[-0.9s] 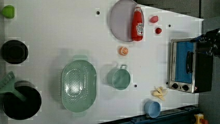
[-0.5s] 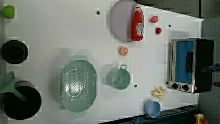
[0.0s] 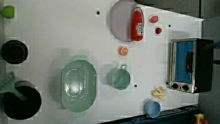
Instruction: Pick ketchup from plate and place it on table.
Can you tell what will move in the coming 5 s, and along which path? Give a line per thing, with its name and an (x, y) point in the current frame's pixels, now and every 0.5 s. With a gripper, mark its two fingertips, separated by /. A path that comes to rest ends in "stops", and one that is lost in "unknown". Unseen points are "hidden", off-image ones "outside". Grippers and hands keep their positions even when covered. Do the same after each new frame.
red ketchup bottle: (137, 24) (137, 24) (137, 24) (137, 24) (137, 24) (137, 23) (137, 22) (140, 24) (173, 19) (195, 30) (182, 53)
black robot gripper: (210, 46)/(213, 62) (157, 45)/(168, 54) (149, 40)/(159, 47) (140, 35)/(151, 40) (132, 30)/(142, 32) (129, 28)/(140, 29) (130, 26)/(139, 27) (133, 28)/(141, 29) (164, 24)/(175, 26) (185, 33)/(198, 36) (173, 56)/(183, 58)

